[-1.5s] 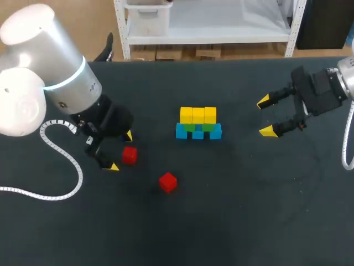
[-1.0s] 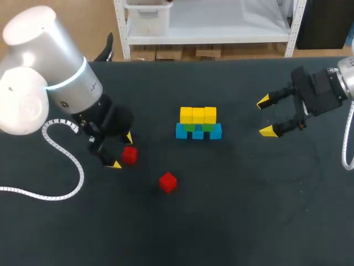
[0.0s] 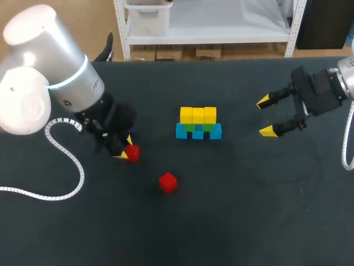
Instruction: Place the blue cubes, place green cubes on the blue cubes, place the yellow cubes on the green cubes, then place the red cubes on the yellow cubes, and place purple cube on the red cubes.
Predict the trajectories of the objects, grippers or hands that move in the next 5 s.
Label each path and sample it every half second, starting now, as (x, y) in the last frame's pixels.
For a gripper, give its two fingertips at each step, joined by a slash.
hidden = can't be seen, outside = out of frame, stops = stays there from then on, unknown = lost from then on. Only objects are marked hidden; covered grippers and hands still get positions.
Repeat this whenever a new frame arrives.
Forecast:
red cube: (132, 154) (147, 134) (163, 115) (178, 107) (189, 106) stops
robot's left gripper: (129, 146)/(125, 155) (134, 130)/(133, 139) (155, 104)/(154, 113) (175, 100)/(174, 108) (186, 102)/(184, 110) (186, 101)/(185, 110) (186, 101)/(185, 109) (187, 101)/(186, 109) (188, 101)/(187, 109) (188, 100)/(186, 111) (187, 90)/(183, 113)

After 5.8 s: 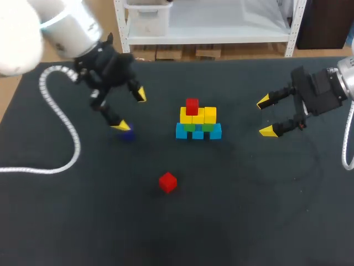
robot's left gripper: (141, 101)/(126, 127) (125, 106)/(109, 133) stops
robot's right gripper: (262, 132)/(259, 107) (262, 132)/(259, 107) (250, 145)/(237, 116) (226, 159)/(205, 132) (206, 163)/(187, 136) (207, 175)/(186, 146) (196, 182)/(174, 155) (188, 187)/(165, 163) (185, 190)/(164, 165) (185, 192)/(164, 168) (181, 190)/(165, 171)

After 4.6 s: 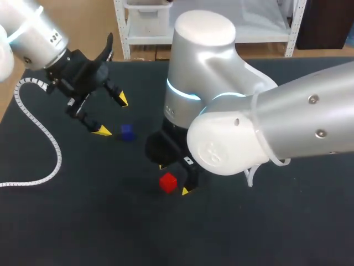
red cube: (168, 182) (168, 182) (176, 171) (184, 159) (210, 133) (226, 110) (221, 103) (211, 102) (206, 103) (204, 105) (204, 107)
robot's right gripper: (185, 192)/(164, 168) (180, 188)/(166, 172) (176, 184)/(169, 175) (186, 169)/(180, 160) (218, 135)/(215, 126) (236, 113)/(235, 103) (227, 106)/(226, 97) (218, 105)/(217, 96) (213, 106)/(212, 97) (211, 109)/(210, 100) (211, 110)/(211, 102)

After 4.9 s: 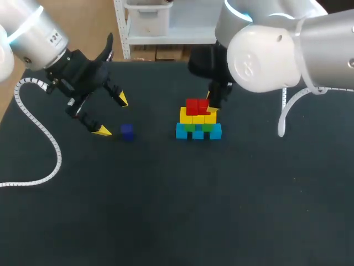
robot's left gripper: (125, 105)/(109, 132) (125, 105)/(109, 132) (125, 105)/(109, 132) (125, 105)/(109, 132) (125, 105)/(109, 132) (125, 105)/(110, 132) (125, 105)/(110, 132) (124, 109)/(120, 135) (119, 117)/(122, 143) (121, 116)/(125, 142) (123, 120)/(125, 138)
robot's right gripper: (211, 110)/(211, 102) (211, 110)/(211, 102) (210, 115)/(210, 94) (212, 109)/(213, 84) (255, 105)/(256, 80) (278, 114)/(282, 88) (282, 113)/(286, 87) stops

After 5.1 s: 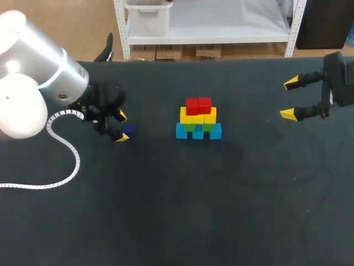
purple cube: (127, 132) (131, 125) (136, 118) (160, 100) (191, 96) (199, 96) stops
robot's left gripper: (123, 120)/(125, 137) (126, 124)/(126, 132) (130, 111)/(132, 120) (157, 90)/(159, 100) (192, 86)/(193, 96) (198, 88)/(199, 97) stops

